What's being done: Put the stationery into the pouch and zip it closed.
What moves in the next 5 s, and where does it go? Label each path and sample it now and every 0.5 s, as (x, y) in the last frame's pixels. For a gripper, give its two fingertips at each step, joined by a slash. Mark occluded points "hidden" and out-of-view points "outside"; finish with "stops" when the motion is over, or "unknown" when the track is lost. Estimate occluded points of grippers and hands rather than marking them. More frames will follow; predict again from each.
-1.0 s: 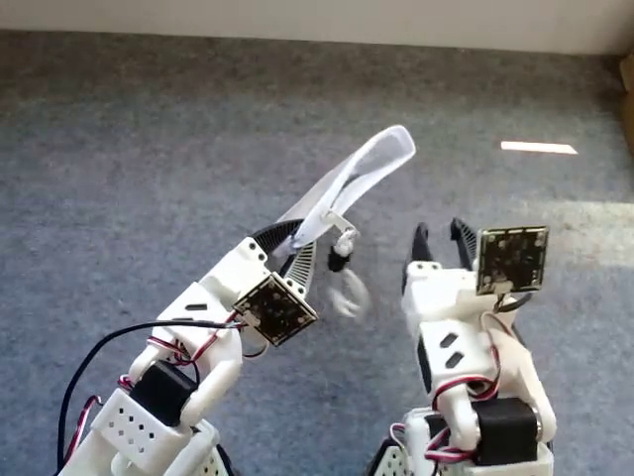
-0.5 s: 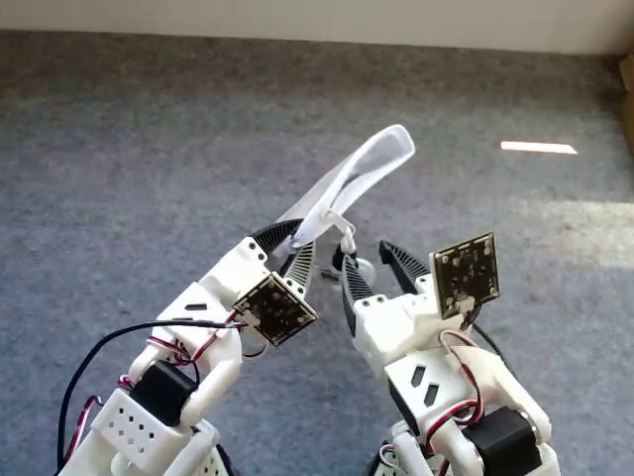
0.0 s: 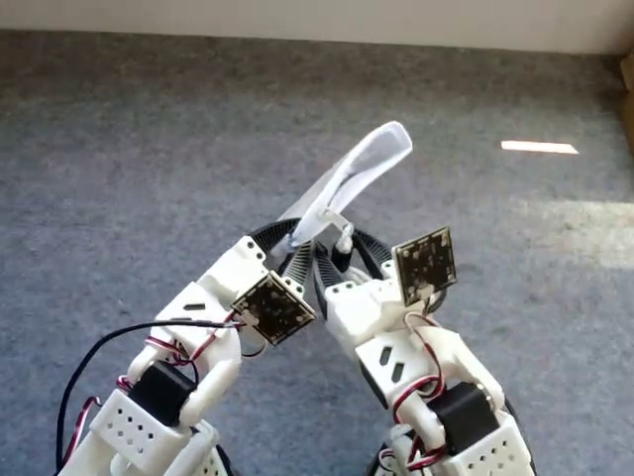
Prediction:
translucent white zipper pouch with stationery: (338, 192) (337, 194) (337, 197) (337, 198) (337, 201) (338, 202) (344, 202) (361, 209) (358, 237) (344, 288) (342, 299)
left gripper: (302, 219)/(311, 226) (308, 220)/(316, 228) (314, 222)/(321, 229) (317, 223)/(324, 230) (320, 225)/(327, 232) (322, 226)/(329, 233) (321, 225)/(327, 233) (304, 229)/(333, 252) (286, 232)/(329, 261) (235, 227)/(285, 248) (188, 238)/(214, 246)
right gripper: (317, 242)/(348, 228) (349, 216)/(376, 205) (381, 189)/(404, 181) (418, 163)/(434, 159) (440, 153)/(457, 150) (455, 151)/(473, 149) (469, 164)/(487, 163) (476, 176)/(517, 184) (474, 215)/(526, 226) (462, 269)/(510, 278) (452, 290)/(482, 296)

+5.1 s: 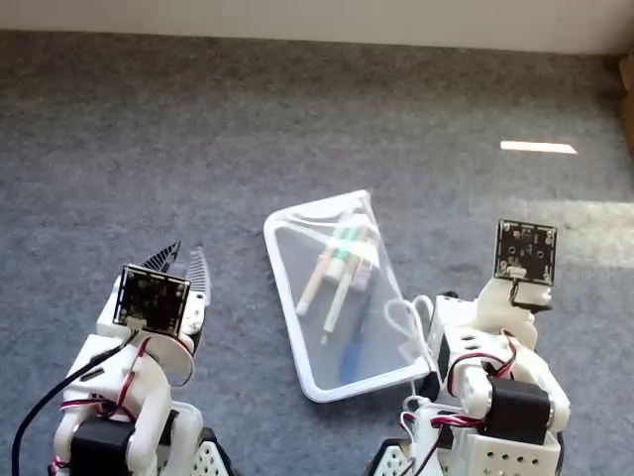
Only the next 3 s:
left gripper: (180, 241)/(199, 247) (188, 274)/(199, 278) (189, 285)/(199, 288) (190, 296)/(199, 299) (191, 307)/(199, 310) (191, 317)/(200, 320) (192, 327)/(201, 330)
right gripper: (451, 293)/(475, 297) (452, 302)/(472, 305) (439, 309)/(458, 312) (427, 315)/(444, 319) (419, 320)/(436, 324) stops

